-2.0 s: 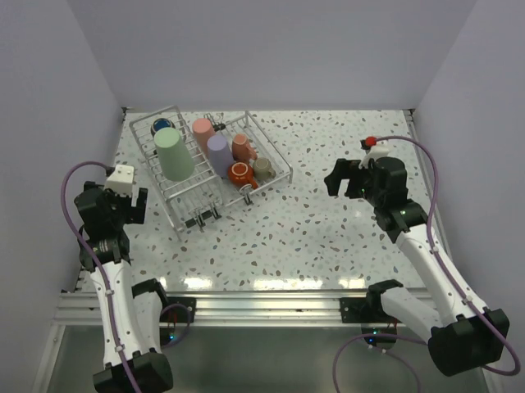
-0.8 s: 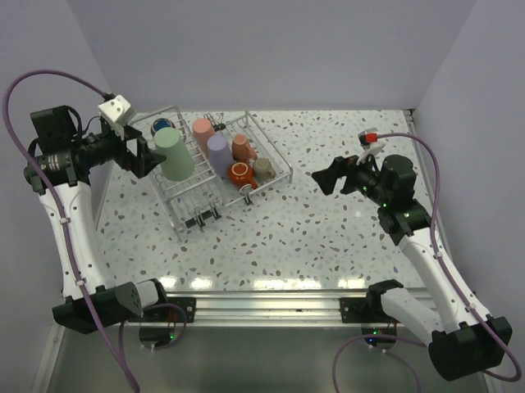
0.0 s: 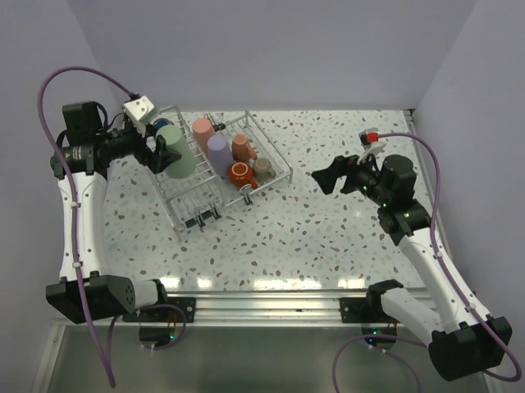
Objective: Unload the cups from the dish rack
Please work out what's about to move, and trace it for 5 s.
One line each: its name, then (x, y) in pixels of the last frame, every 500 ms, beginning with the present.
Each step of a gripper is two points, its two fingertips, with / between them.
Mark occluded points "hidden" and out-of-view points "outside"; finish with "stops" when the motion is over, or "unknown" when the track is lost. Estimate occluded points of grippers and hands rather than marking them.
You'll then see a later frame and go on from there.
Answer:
light green tumbler: (176, 151) (177, 151) (180, 149) (182, 125) (184, 127) (189, 129) (227, 124) (352, 158) (409, 232) (420, 247) (422, 248)
robot's left gripper: (162, 132)/(181, 154) (170, 135)/(183, 152) (173, 135)/(186, 151) (172, 107)/(185, 129) (175, 108)/(187, 130) (176, 114)/(188, 135) (177, 117)/(193, 143) (173, 115)/(191, 137) (176, 107)/(193, 128) (180, 110)/(197, 131) (180, 111)/(197, 133)
robot's right gripper: (313, 173)/(337, 166) (312, 173)/(336, 167) (303, 164)/(323, 159) (262, 134)/(267, 131) (220, 129)/(221, 128) (209, 130)/(209, 130) (231, 128)/(232, 128) (347, 148)/(349, 148) (399, 224)/(401, 225) (409, 236)/(410, 237) (404, 231)/(417, 239)

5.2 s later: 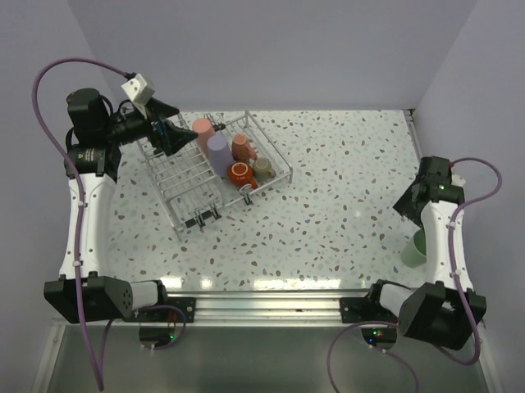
robot's left gripper: (179, 111)/(197, 133) (164, 109)/(188, 128) (138, 95)/(167, 115) (183, 119)/(191, 149) (194, 141)/(187, 166) (187, 135)/(179, 156) (187, 135)/(179, 152) (184, 135)/(179, 145) (184, 138)/(180, 145) (182, 140)/(180, 143) (187, 126)/(185, 129)
robot's right gripper: (405, 216)/(427, 231) (414, 175)/(445, 197) (353, 146)/(376, 146) (296, 150)/(317, 142) (292, 159)/(314, 151) (295, 160)/(316, 152) stops

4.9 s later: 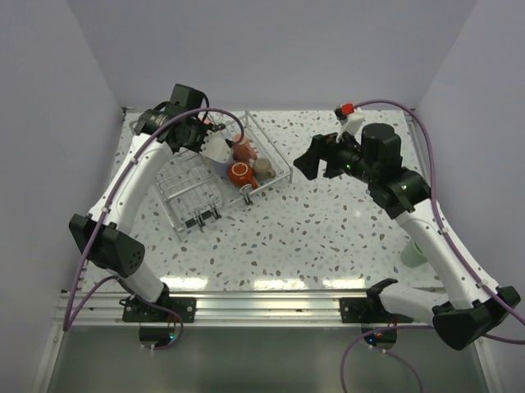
dark blue mug: hidden hidden hidden (244, 133) (243, 137) (242, 136) (241, 136) (248, 143) (266, 165) (330, 235) (341, 255)
robot's left gripper: (186, 128)/(185, 132) (194, 105)/(194, 110) (224, 81)/(227, 86) (255, 115)/(256, 120) (254, 117)/(255, 122) (253, 119)/(254, 123) (253, 119)/(254, 124) (251, 117)/(253, 125) (236, 102)/(250, 133) (217, 108)/(238, 133) (216, 109)/(237, 135)
robot's right gripper: (295, 161)/(318, 154) (290, 153)/(313, 148) (283, 156)/(301, 144) (276, 153)/(286, 139) (256, 152)/(262, 139) (253, 151)/(261, 139) (250, 146)/(255, 137) (248, 142)/(249, 142) (266, 168)/(267, 167) (322, 237)/(323, 236) (333, 256)/(334, 256)

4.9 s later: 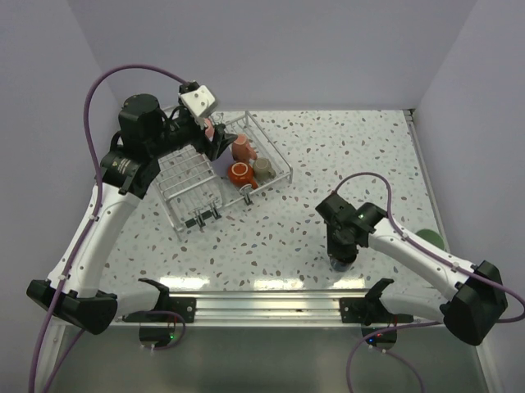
small beige mug: (263, 170) (263, 170) (263, 170) (263, 170) (263, 170) (263, 170) (263, 170) (264, 168) (265, 163) (271, 139) (279, 97)
robot's left gripper: (216, 109)/(237, 135) (216, 110)/(237, 136) (216, 110)/(236, 136) (225, 119)/(239, 139) (238, 127)/(246, 147) (233, 123)/(244, 143) (218, 114)/(234, 134) (219, 110)/(235, 131) (218, 109)/(234, 129) (215, 102)/(232, 119) (231, 100)/(242, 113)
robot's right gripper: (333, 256)/(334, 256) (332, 255)/(334, 255) (326, 252)/(340, 253) (317, 216)/(336, 216) (291, 195)/(307, 188) (268, 168)/(279, 161) (267, 173)/(277, 166) (271, 174)/(274, 172) (272, 173)/(275, 171) (275, 157)/(278, 155) (285, 110)/(289, 108)

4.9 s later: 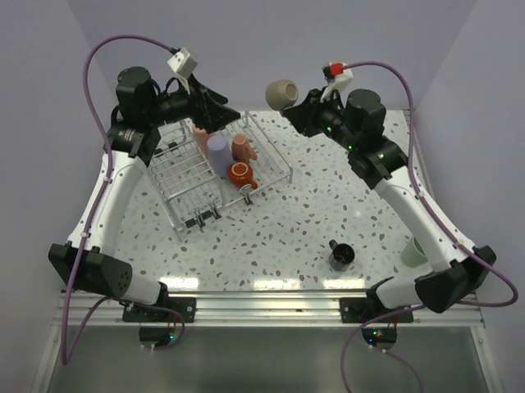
small beige mug: (281, 96) (259, 104) (247, 102) (229, 101) (178, 97) (112, 129) (99, 202) (111, 223) stops
robot's left gripper: (228, 100)/(240, 113) (243, 100)/(246, 114) (244, 104)/(244, 110) (238, 109)/(238, 110) (195, 103)/(195, 104) (88, 124)/(89, 124) (111, 210)/(111, 210) (118, 227)/(118, 227) (121, 226)/(122, 226) (115, 217)/(126, 218) (96, 172)/(112, 173)
robot's right gripper: (286, 111)/(289, 110) (264, 120)/(267, 119) (252, 121)/(254, 119) (243, 129)/(254, 123) (242, 138)/(258, 131) (246, 144)/(262, 136) (249, 152)/(266, 143) stops

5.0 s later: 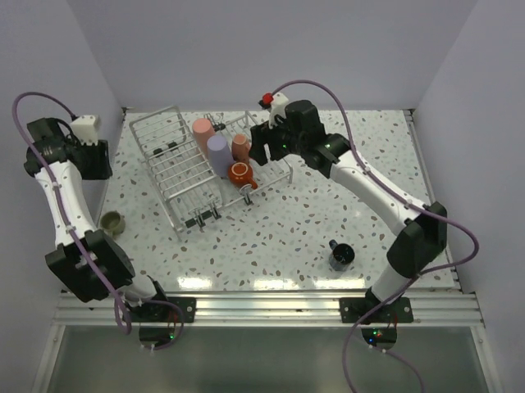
salmon patterned mug with handle: (243, 148) (243, 148) (243, 148) (248, 126) (254, 104) (254, 93) (238, 99) (230, 102) (226, 105) (157, 85) (87, 145)
robot's left gripper: (95, 172)/(112, 173) (105, 142)/(121, 143) (106, 143)/(122, 144) (106, 141)/(123, 143) (122, 127)/(137, 131) (190, 108)/(200, 118) (217, 103)/(222, 113) (222, 108)/(222, 109) (220, 112)/(220, 113) (158, 89)/(159, 89) (90, 145)/(92, 145)
robot's right gripper: (250, 154)/(268, 143) (248, 154)/(260, 145) (250, 157)/(253, 155) (255, 155)/(258, 153) (261, 120)/(264, 118) (260, 108)/(263, 106) (240, 119)/(243, 118) (229, 121)/(231, 121) (221, 129)/(233, 125) (222, 138)/(239, 132) (226, 144)/(244, 136)

